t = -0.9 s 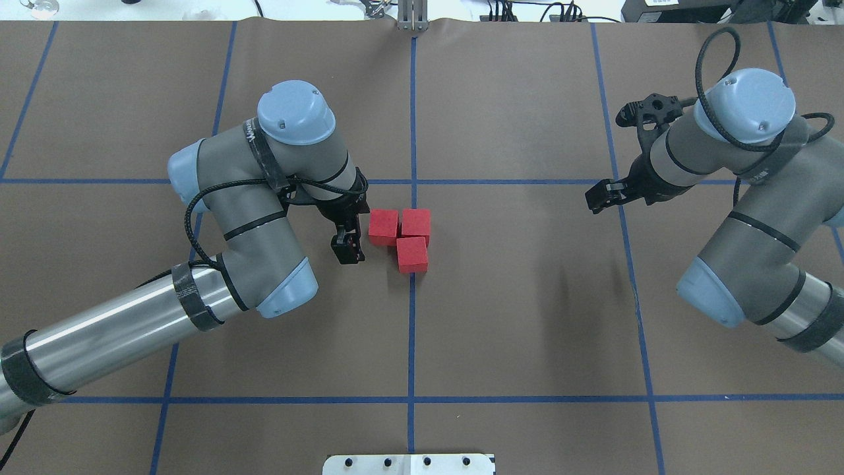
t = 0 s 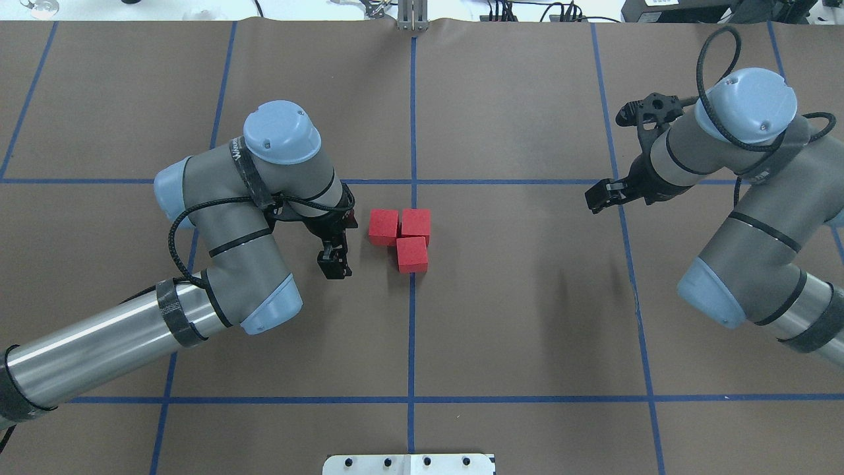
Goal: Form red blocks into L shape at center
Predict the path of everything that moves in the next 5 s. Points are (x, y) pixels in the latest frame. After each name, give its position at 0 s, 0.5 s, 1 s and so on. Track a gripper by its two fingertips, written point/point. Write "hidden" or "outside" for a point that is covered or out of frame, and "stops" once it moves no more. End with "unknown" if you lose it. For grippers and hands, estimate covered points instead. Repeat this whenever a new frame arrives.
robot's left gripper: (347, 273)/(353, 229) (353, 274)/(359, 230) (360, 274)/(366, 230) (364, 273)/(370, 230) (357, 270)/(364, 226) (318, 274)/(333, 228) (263, 278)/(291, 233) (148, 265)/(194, 227) (4, 234)/(62, 216) outside outside
robot's right gripper: (596, 208)/(645, 200) (596, 208)/(645, 200) (598, 209)/(646, 201) (598, 209)/(647, 201) (598, 210)/(647, 201) (594, 208)/(643, 200) (587, 204)/(636, 199) (605, 196)/(655, 191) (724, 152)/(773, 146) (836, 125)/outside outside

